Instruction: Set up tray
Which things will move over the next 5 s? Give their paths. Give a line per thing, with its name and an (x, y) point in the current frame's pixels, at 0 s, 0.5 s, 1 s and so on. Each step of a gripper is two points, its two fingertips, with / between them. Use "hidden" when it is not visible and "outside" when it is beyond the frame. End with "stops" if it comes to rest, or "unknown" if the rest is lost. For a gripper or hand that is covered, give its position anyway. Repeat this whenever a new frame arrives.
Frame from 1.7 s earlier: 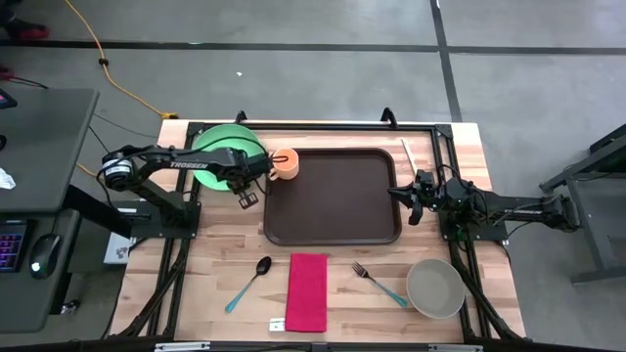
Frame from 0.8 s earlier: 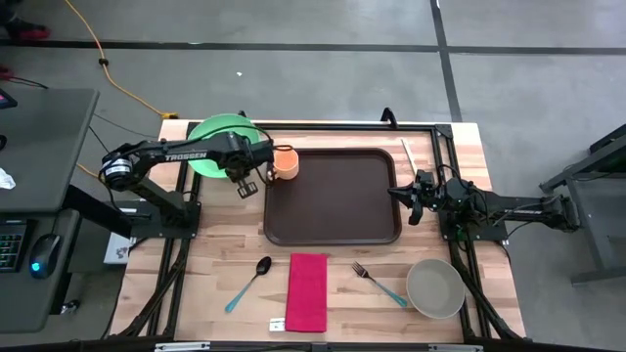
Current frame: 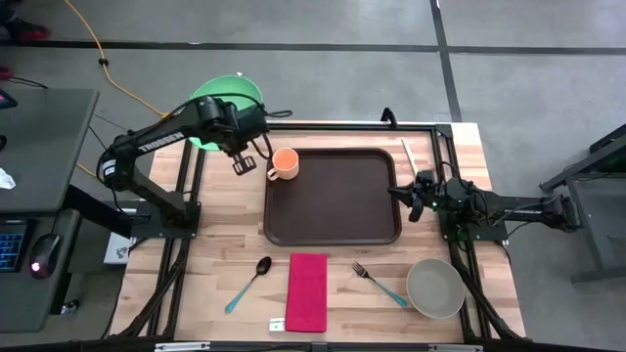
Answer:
green plate: (225, 113) (248, 113) (272, 113) (296, 116) (319, 125) (333, 133) (339, 137) (344, 142) (345, 144) (347, 145) (354, 148)
robot's left gripper: (239, 147)/(239, 147) (251, 153)/(251, 153) (267, 161)/(267, 161) (289, 158)/(289, 158) (309, 168)/(309, 168) (315, 175)/(315, 175) (318, 180)/(318, 180) (320, 182)/(320, 182) (321, 181)/(321, 182) (322, 183)/(322, 183) (326, 185)/(326, 185)
robot's right gripper: (387, 190)/(387, 190) (389, 184)/(389, 184) (389, 182)/(389, 182) (394, 173)/(394, 173) (409, 154)/(409, 154) (412, 134)/(412, 134) (397, 120)/(398, 120) (391, 118)/(395, 115) (381, 121)/(385, 118) (383, 120)/(387, 117) (388, 123)/(388, 123)

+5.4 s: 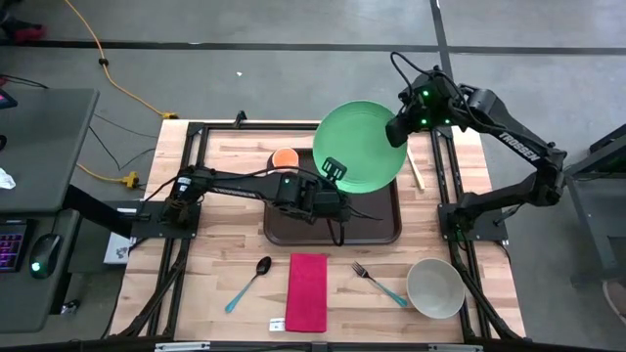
green plate: (360, 147) (360, 148) (361, 149) (362, 149) (363, 149) (374, 155) stops
robot's left gripper: (330, 182)/(330, 182) (330, 183)/(330, 183) (331, 185)/(331, 185) (332, 183)/(331, 185) (333, 181)/(331, 183) (333, 181)/(331, 184) (334, 170)/(328, 183) (308, 153)/(305, 168) (283, 146)/(287, 164) (265, 143)/(270, 161) (261, 143)/(266, 161)
robot's right gripper: (387, 126)/(389, 124) (390, 125)/(391, 125) (391, 125)/(392, 125) (394, 125)/(394, 125) stops

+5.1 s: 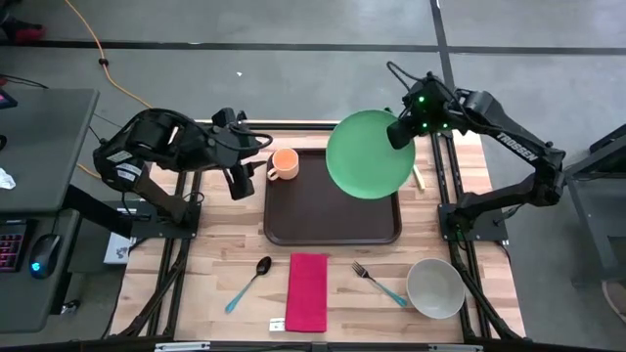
green plate: (371, 154) (365, 167) (360, 177) (354, 179) (346, 183) (343, 185) (340, 187) (338, 189) (334, 196) (329, 200) (328, 199)
robot's left gripper: (261, 143)/(266, 161) (252, 155)/(257, 171) (253, 164)/(258, 180) (255, 174)/(259, 188) (257, 181)/(260, 195) (261, 188)/(264, 202) (259, 190)/(261, 204) stops
robot's right gripper: (396, 130)/(396, 130) (388, 149)/(388, 149) (386, 156)/(386, 156) (379, 161)/(379, 161) (373, 168)/(373, 168) (370, 170)/(370, 170) (369, 173)/(369, 173) (368, 180)/(368, 180) (363, 184)/(363, 184) (358, 189)/(358, 189) (356, 187)/(356, 187)

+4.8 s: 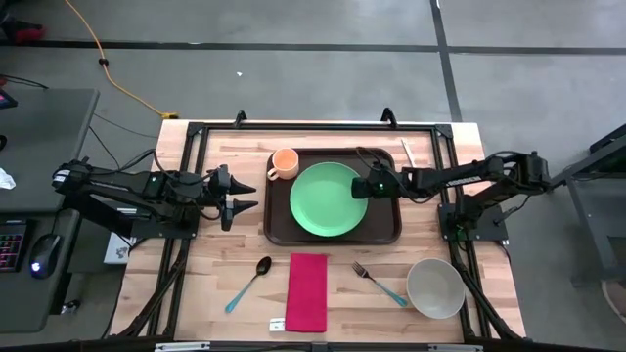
robot's right gripper: (357, 188)/(357, 188) (354, 189)/(354, 189) (353, 189)/(353, 189) (353, 188)/(353, 188) (353, 187)/(353, 187) (352, 185)/(353, 185) (350, 182)/(355, 182) (358, 166)/(361, 165) (375, 185)/(376, 184) (387, 206)/(387, 206) (395, 218)/(396, 218)

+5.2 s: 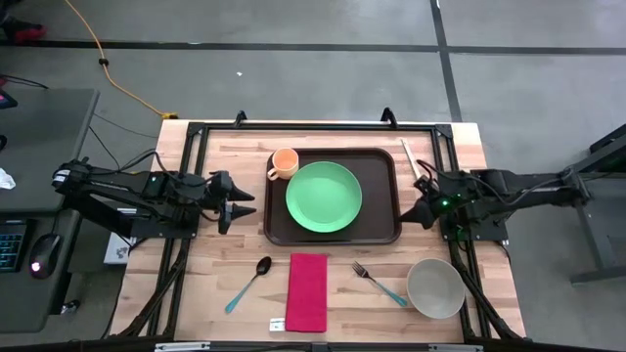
robot's left gripper: (254, 198)/(255, 210) (253, 203)/(250, 217) (247, 206)/(242, 220) (246, 211)/(242, 225) stops
robot's right gripper: (398, 220)/(399, 220) (404, 227)/(404, 226) (408, 231)/(408, 230) (417, 236)/(417, 235) (418, 250)/(418, 250) (421, 265)/(421, 265) (427, 265)/(427, 265) (427, 266)/(427, 266) (419, 267)/(419, 267) (427, 254)/(427, 254) (433, 247)/(433, 247)

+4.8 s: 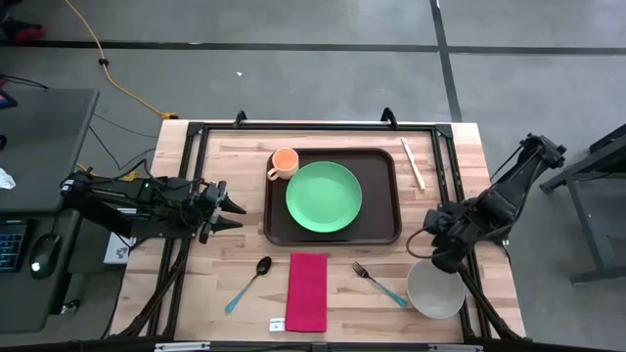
robot's right gripper: (433, 246)/(433, 246) (437, 255)/(437, 255) (436, 253)/(436, 253) (436, 261)/(435, 255) (434, 267)/(433, 261) stops

